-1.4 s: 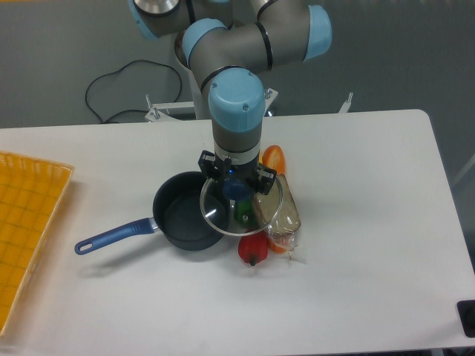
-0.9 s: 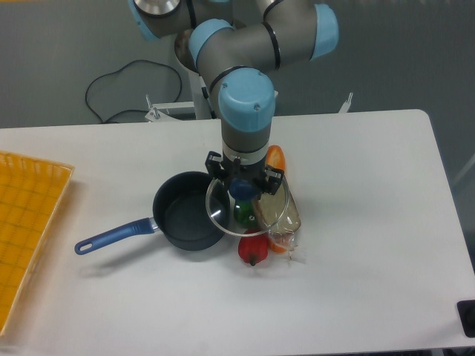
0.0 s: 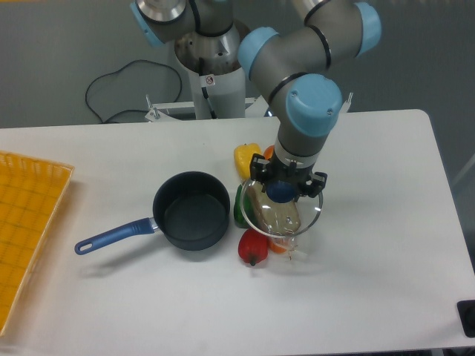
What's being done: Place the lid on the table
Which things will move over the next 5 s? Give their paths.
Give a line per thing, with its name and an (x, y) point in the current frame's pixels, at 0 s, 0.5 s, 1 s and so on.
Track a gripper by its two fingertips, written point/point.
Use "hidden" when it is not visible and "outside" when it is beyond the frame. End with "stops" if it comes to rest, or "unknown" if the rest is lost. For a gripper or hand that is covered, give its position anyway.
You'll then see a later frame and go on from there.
glass lid with blue knob: (281, 205) (300, 209) (318, 211) (328, 211) (340, 214) (346, 216) (348, 218) (349, 220) (346, 221) (343, 221) (342, 221)
gripper: (292, 197)/(267, 190) (314, 201)/(289, 194) (331, 206)/(306, 200) (341, 206)/(317, 201) (353, 210)/(330, 205) (363, 212)/(340, 208) (361, 213)/(338, 209) (364, 215)/(341, 212) (361, 217)/(338, 213) (357, 217)/(334, 213) (356, 217)/(333, 213)

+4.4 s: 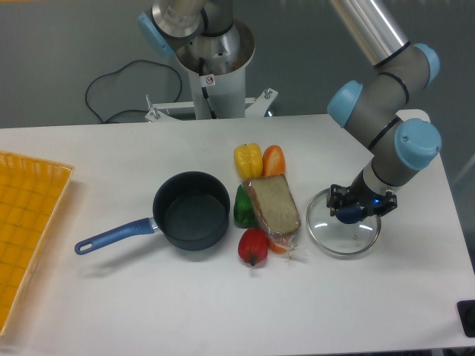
gripper: (358, 217)/(335, 213) (356, 217)/(333, 214) (358, 219)/(335, 215) (359, 219)/(336, 215) (359, 220)/(336, 216) (359, 220)/(335, 216) (363, 221)/(335, 217) (369, 221)/(332, 215) (377, 216)/(338, 210) (388, 206)/(347, 193) (389, 202)/(355, 176)

